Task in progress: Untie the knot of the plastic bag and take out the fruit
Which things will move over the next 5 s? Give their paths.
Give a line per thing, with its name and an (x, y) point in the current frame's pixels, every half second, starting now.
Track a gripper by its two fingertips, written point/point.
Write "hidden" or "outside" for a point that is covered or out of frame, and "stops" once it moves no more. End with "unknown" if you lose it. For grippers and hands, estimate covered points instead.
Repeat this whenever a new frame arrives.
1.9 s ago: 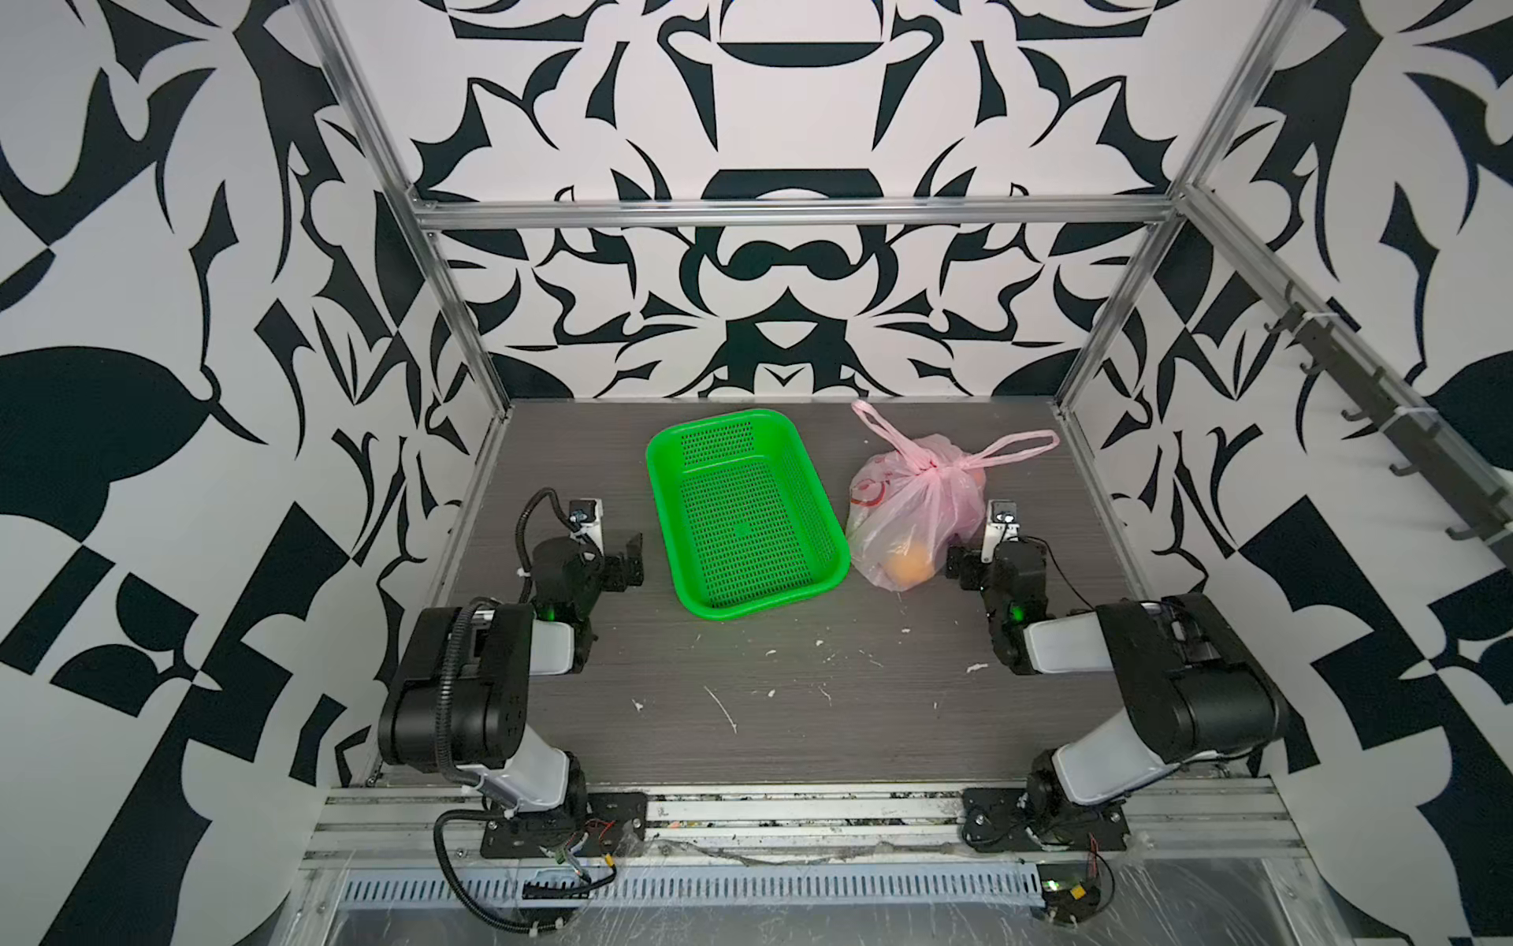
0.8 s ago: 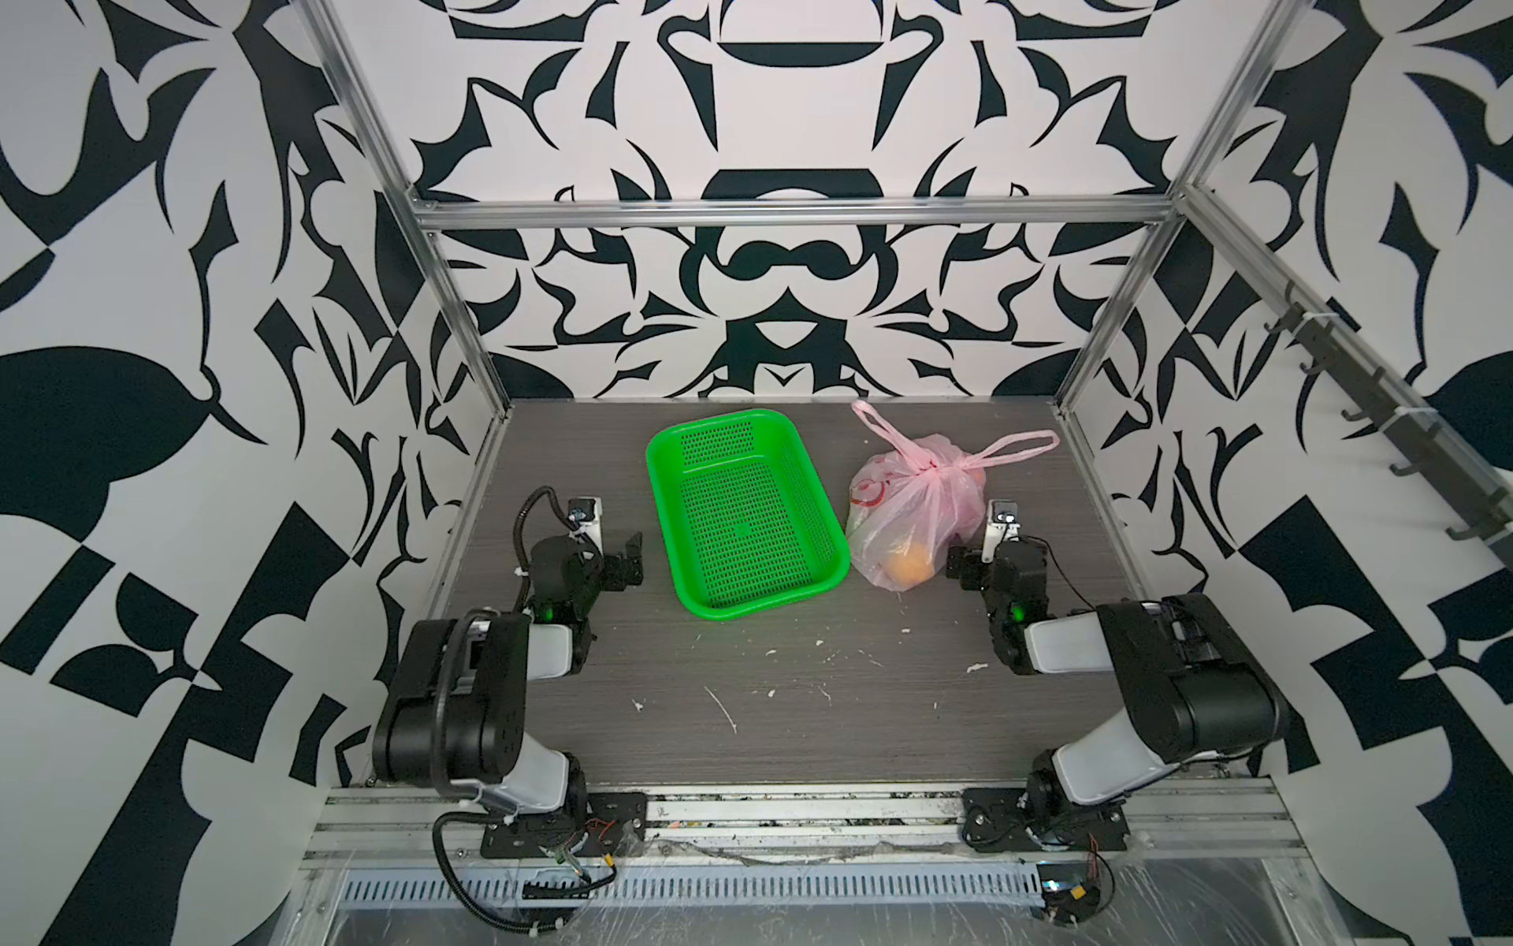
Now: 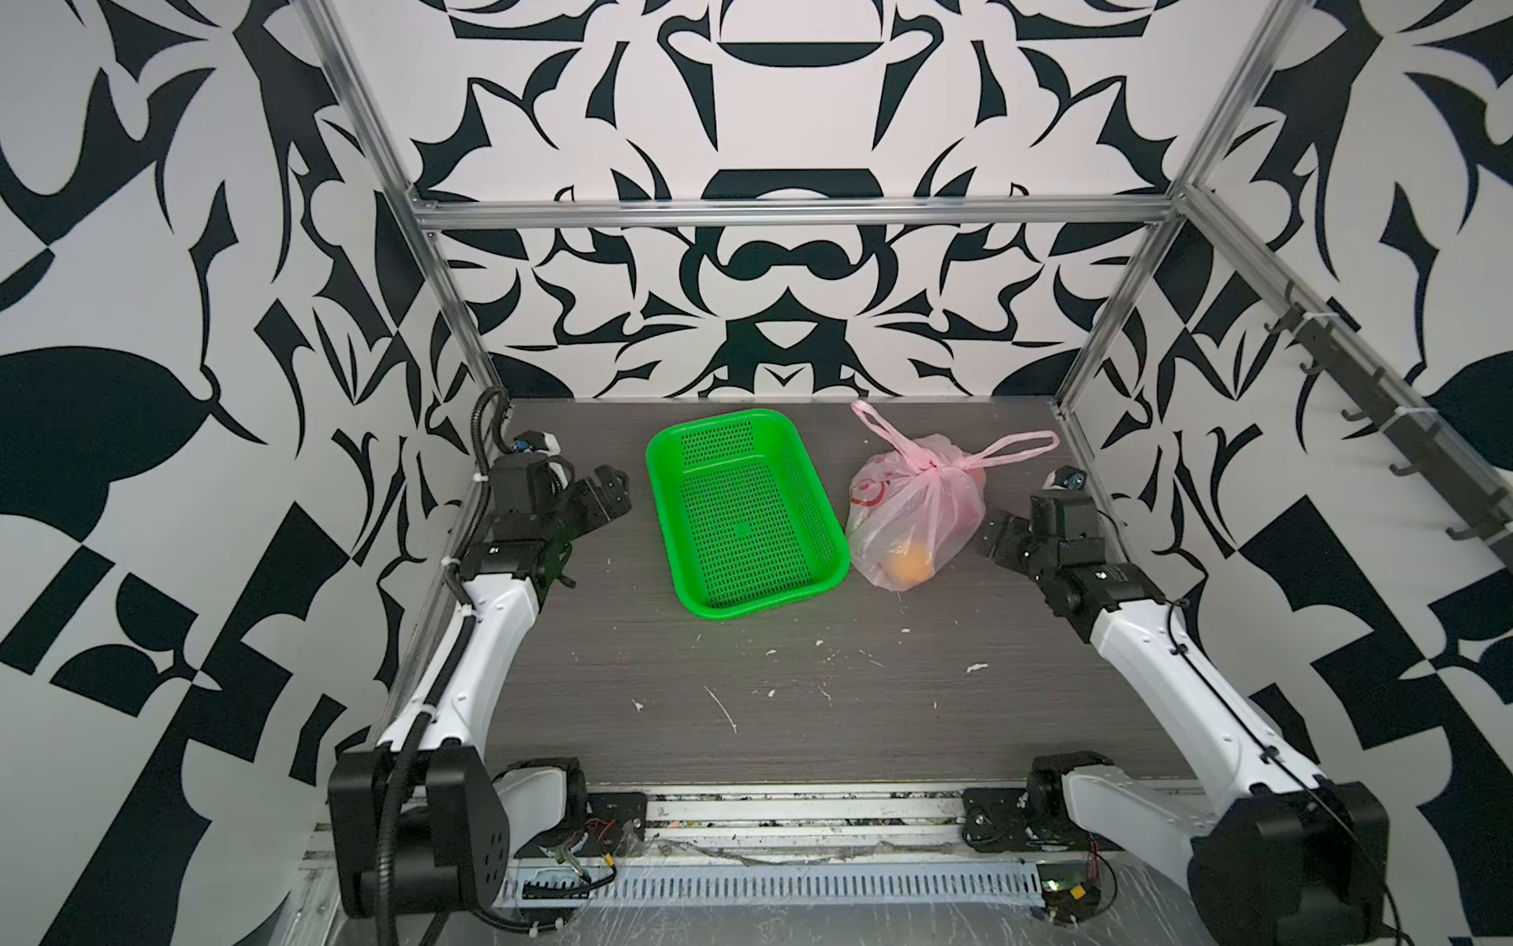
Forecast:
green plastic basket: (745, 511) (745, 511) (745, 511) (745, 520) (752, 594) (749, 605) (756, 613) (794, 624) (870, 603) (897, 601) (907, 603)
pink plastic bag of fruit: (915, 508) (915, 508) (915, 508) (915, 508) (912, 508) (903, 494) (792, 464) (733, 464) stops
robot's left gripper: (575, 501)/(626, 476) (643, 521)/(686, 500) (665, 527)/(691, 515) (674, 529)/(681, 526) (671, 596)/(678, 593) (666, 614)/(673, 611) (675, 619)/(682, 615) (714, 628)/(721, 625) (790, 599)/(797, 598) (823, 596)/(829, 595) (804, 597)/(836, 590)
robot's right gripper: (984, 523)/(1045, 546) (969, 526)/(1022, 547) (925, 507)/(979, 522) (916, 482)/(967, 499) (902, 466)/(952, 482) (898, 463)/(898, 463) (763, 432)/(764, 432) (723, 462)/(743, 460) (840, 432)/(872, 432) (931, 479)/(967, 484) (927, 487)/(961, 491)

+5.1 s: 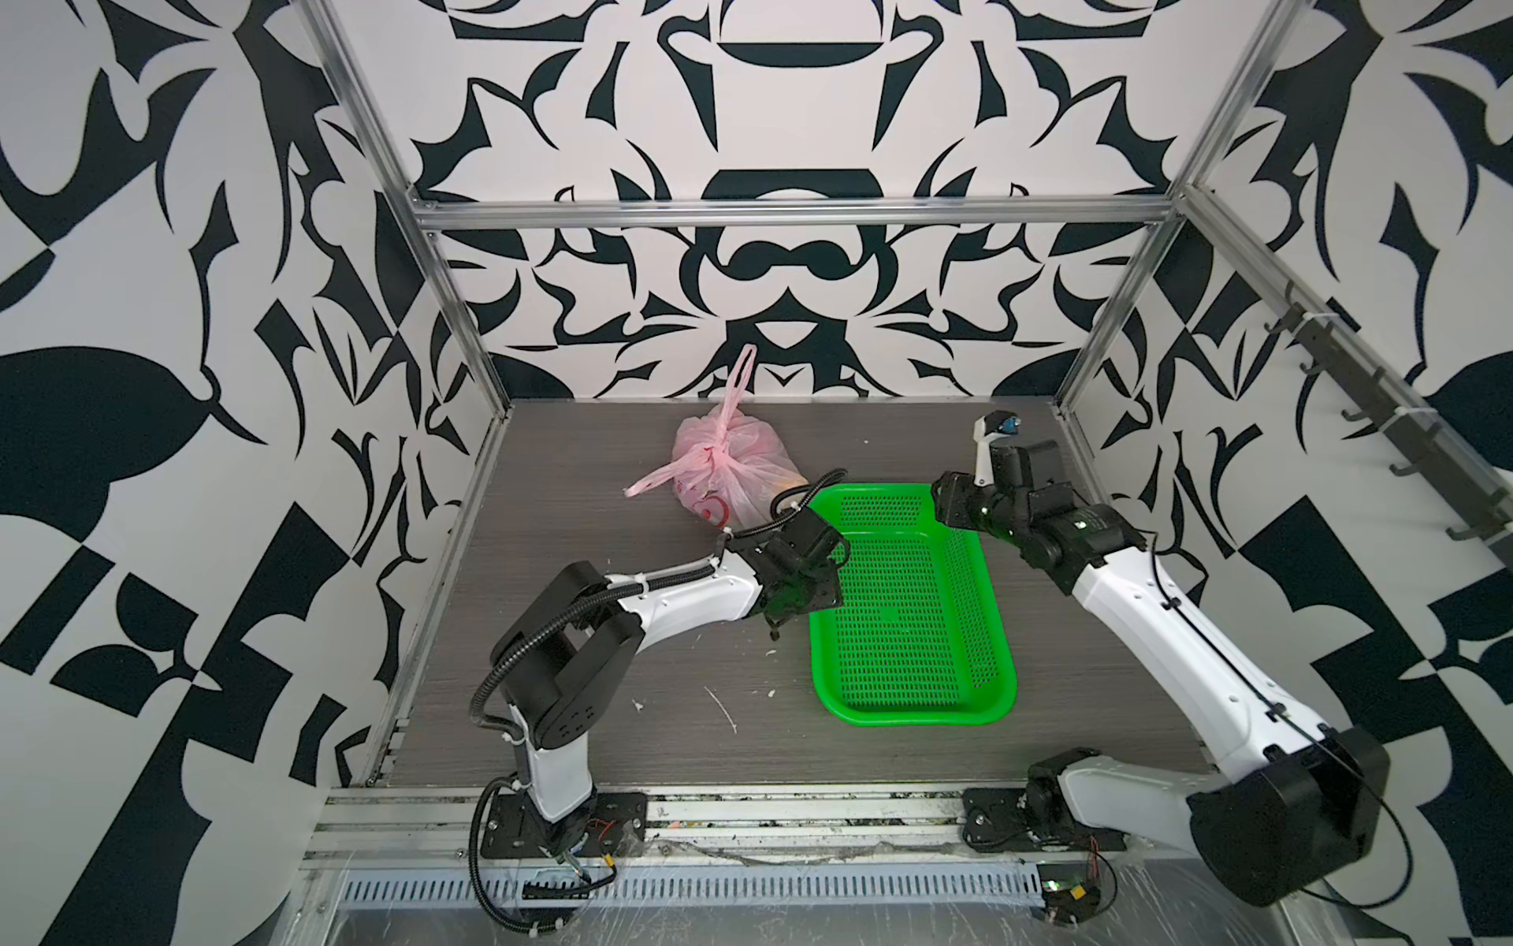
pink plastic bag of fruit: (735, 468) (737, 472) (738, 473) (735, 473) (735, 480) (720, 549) (716, 593) stops
robot's left gripper: (799, 595)/(837, 587) (719, 536)/(767, 519) (634, 550)/(678, 525) (625, 553)/(667, 527) (615, 528)/(654, 499) (639, 512)/(672, 483) (664, 540)/(699, 522) (680, 546)/(701, 537) (689, 535)/(690, 535) (682, 533)/(683, 533) (675, 534)/(676, 534)
robot's right gripper: (927, 487)/(961, 491) (870, 495)/(902, 495) (750, 473)/(778, 465) (708, 470)/(731, 461) (714, 483)/(715, 483) (704, 575)/(704, 575) (728, 602)/(729, 602) (729, 601)/(729, 601) (717, 590)/(722, 585) (699, 588)/(717, 570) (701, 577)/(701, 577)

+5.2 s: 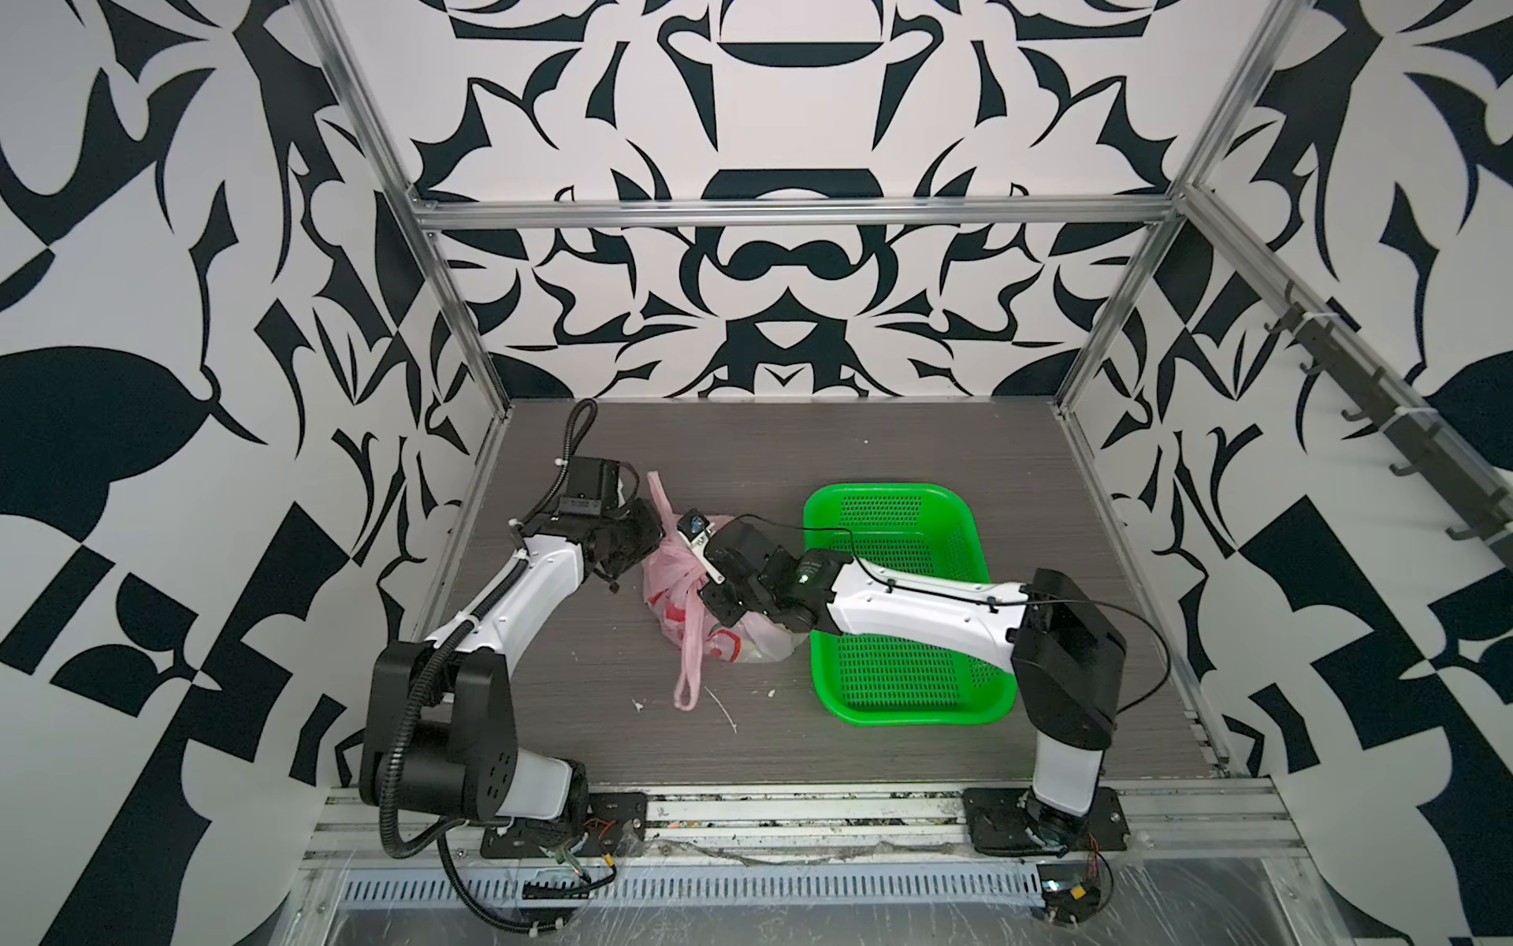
robot's left gripper: (658, 532)/(658, 532) (622, 529)/(622, 528) (587, 539)/(587, 538) (580, 553)/(600, 524) (606, 571)/(658, 542) (627, 575)/(682, 566) (617, 587)/(658, 576) (626, 589)/(652, 580) (637, 588)/(643, 586) (650, 576)/(652, 576) (641, 575)/(642, 574)
robot's right gripper: (704, 578)/(705, 578) (745, 582)/(745, 582) (760, 579)/(760, 579) (747, 574)/(765, 560) (727, 577)/(749, 556) (715, 587)/(738, 563) (687, 597)/(709, 571) (675, 615)/(693, 589) (683, 593)/(684, 592) (707, 574)/(707, 574) (745, 556)/(745, 556)

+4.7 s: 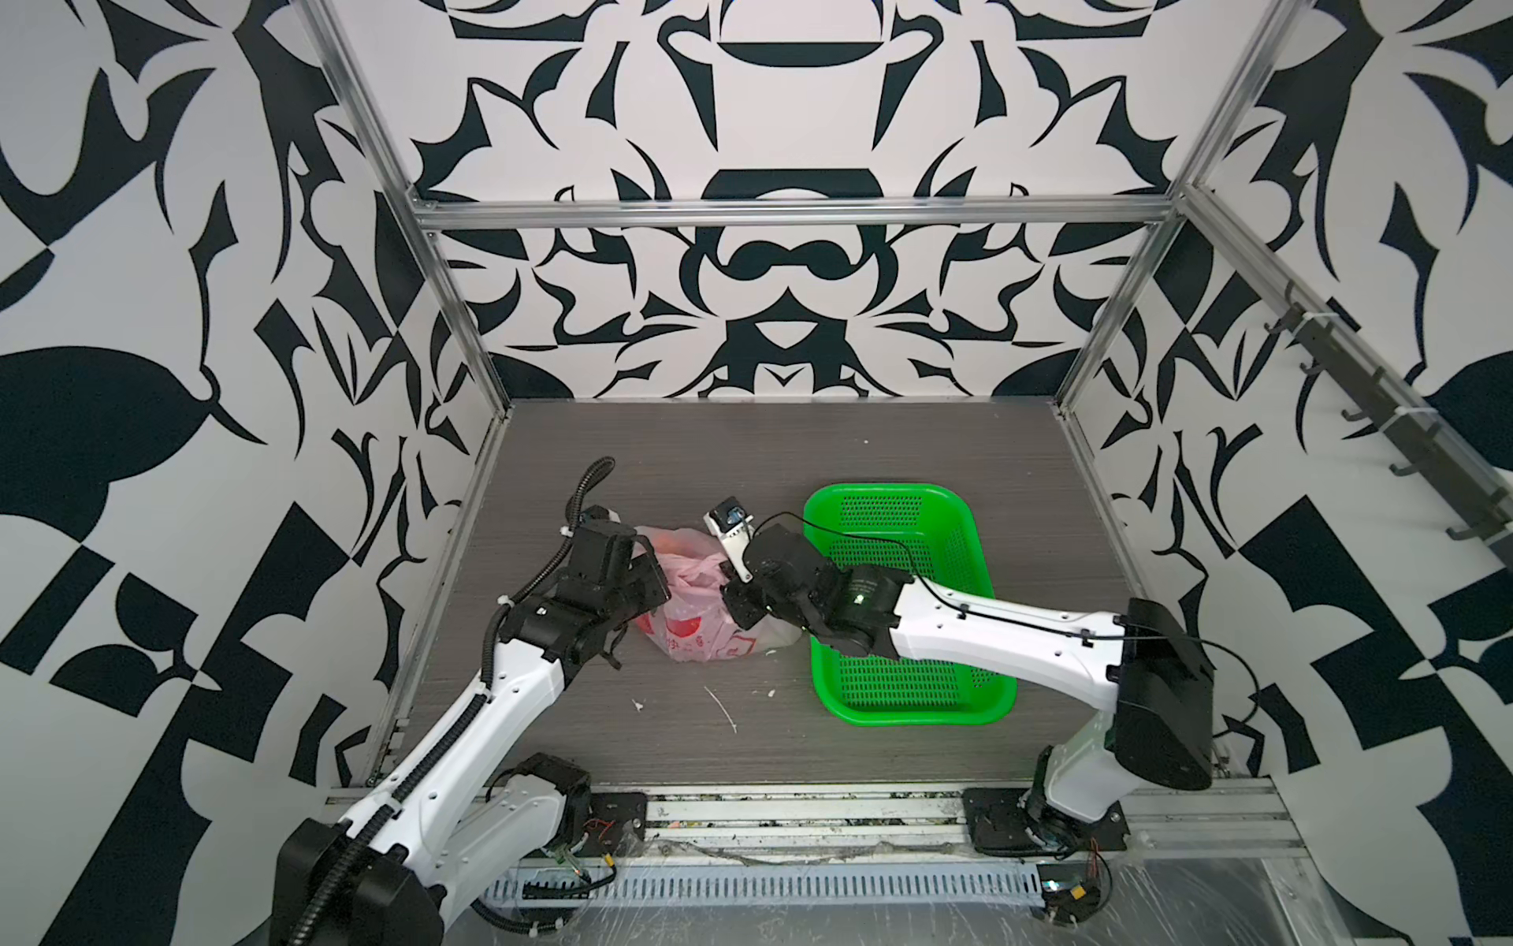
robot's left gripper: (650, 574)/(652, 574) (641, 575)/(642, 574) (617, 591)/(653, 572) (612, 562)/(678, 556) (656, 546)/(718, 570) (679, 517)/(703, 535) (656, 498)/(657, 498) (585, 484)/(586, 484) (584, 511)/(584, 511) (596, 509)/(597, 509) (601, 510)/(602, 510)
robot's right gripper: (720, 566)/(721, 566) (754, 559)/(754, 559) (776, 550)/(776, 550) (774, 549)/(774, 549) (768, 550)/(768, 549) (764, 550)/(765, 549) (753, 547)/(755, 546) (701, 508)/(726, 495) (694, 523)/(721, 513) (679, 536)/(710, 524) (675, 557)/(688, 551)

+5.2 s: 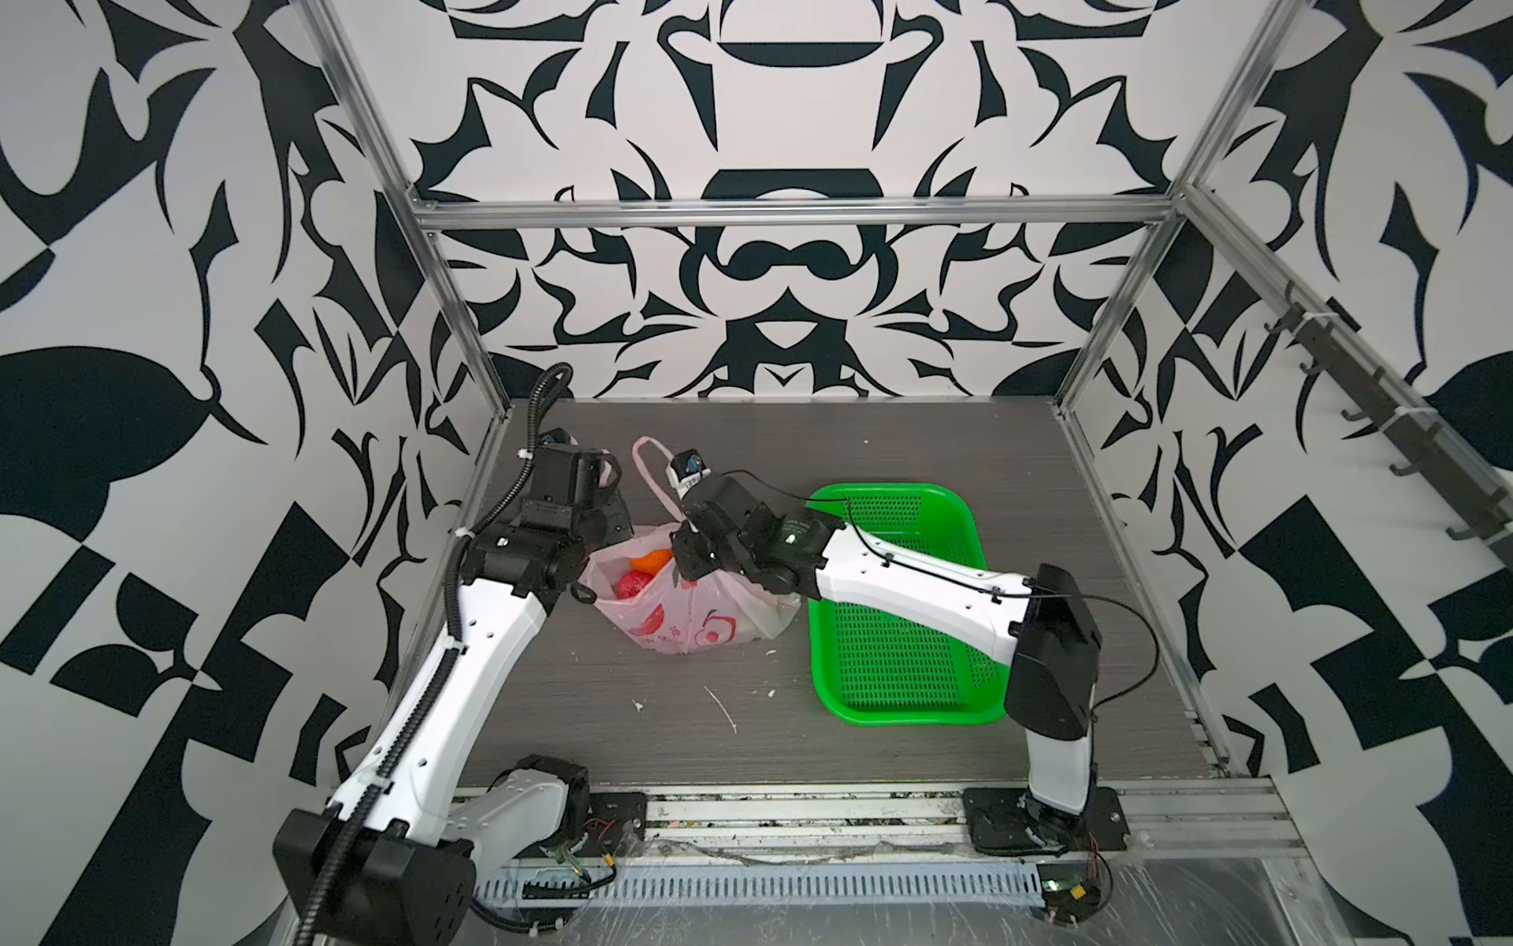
pink plastic bag of fruit: (690, 587) (669, 551) (668, 557) (661, 566) (662, 568) stops
robot's left gripper: (600, 509)/(600, 509) (572, 471)/(572, 470) (583, 498)/(584, 498) (594, 523)/(594, 522) (601, 526)/(602, 526) (605, 535)/(606, 535) (607, 550)/(607, 550) (602, 551)/(602, 550) (600, 550)/(601, 549) (607, 561)/(608, 561) (609, 567)/(610, 566)
robot's right gripper: (676, 533)/(676, 533) (664, 462)/(664, 462) (694, 501)/(703, 496) (706, 529)/(718, 522) (652, 580)/(654, 578) (666, 573)/(666, 573) (735, 582)/(735, 582) (761, 605)/(761, 605) (777, 616)/(777, 616) (709, 593)/(725, 583) (656, 610)/(662, 605)

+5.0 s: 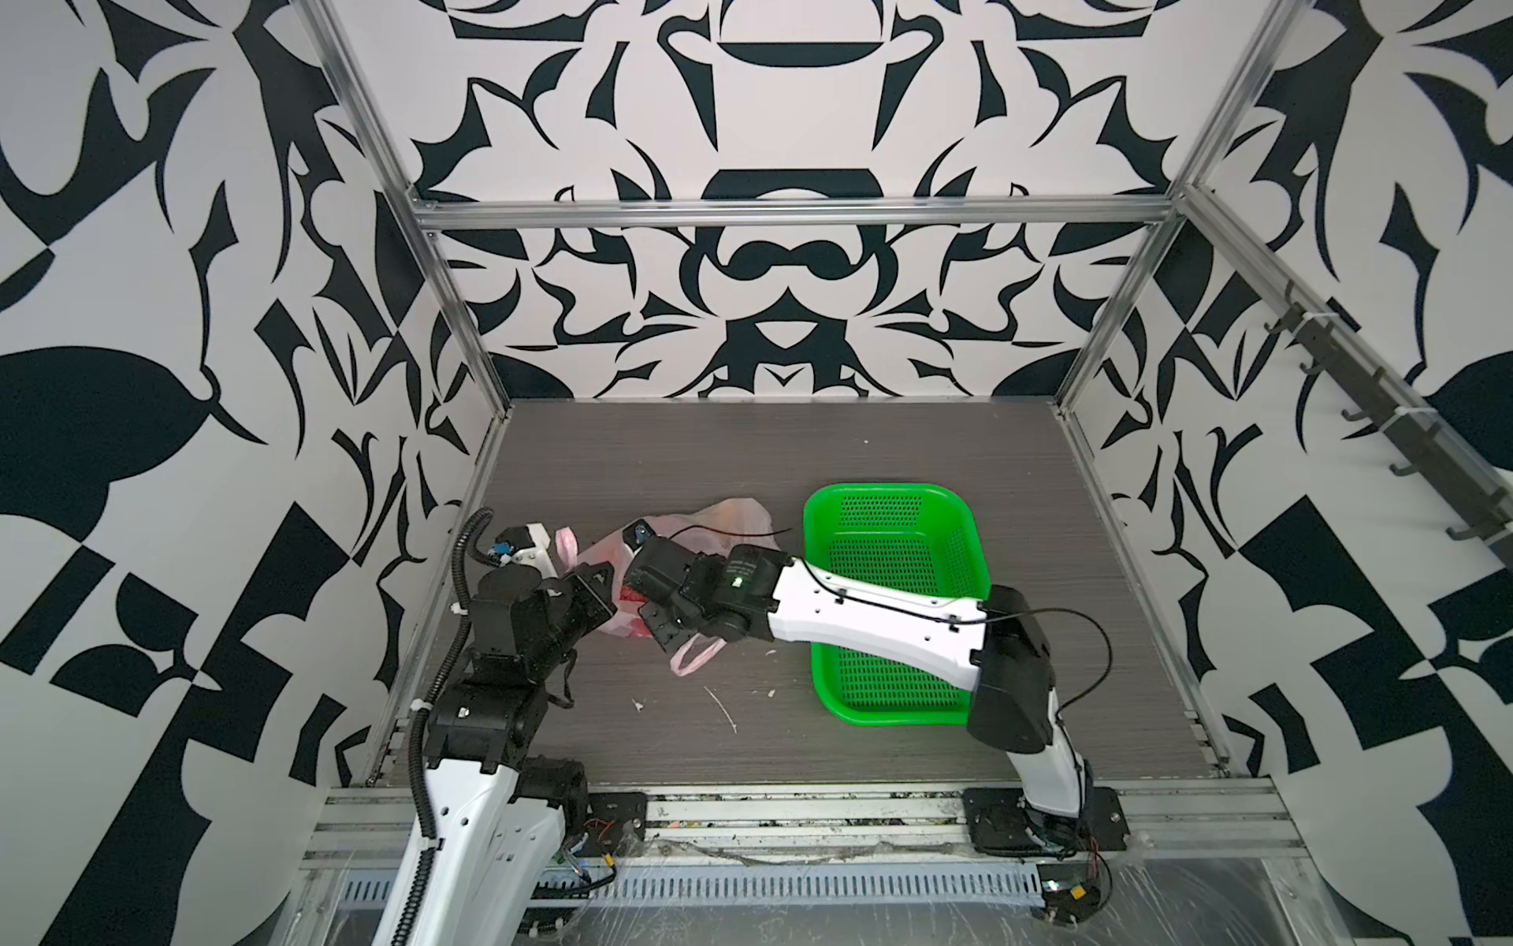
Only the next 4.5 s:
robot's left gripper: (609, 567)/(610, 566) (616, 596)/(616, 596) (624, 616)/(624, 616) (632, 627)/(632, 626) (638, 627)/(638, 626) (647, 640)/(648, 640) (650, 643)/(651, 642) stops
robot's right gripper: (656, 610)/(662, 605) (698, 600)/(702, 598) (731, 649)/(733, 648) (725, 626)/(735, 625) (722, 618)/(740, 621) (696, 618)/(728, 627) (676, 612)/(730, 631) (664, 611)/(715, 634) (661, 603)/(709, 630) (663, 593)/(710, 621)

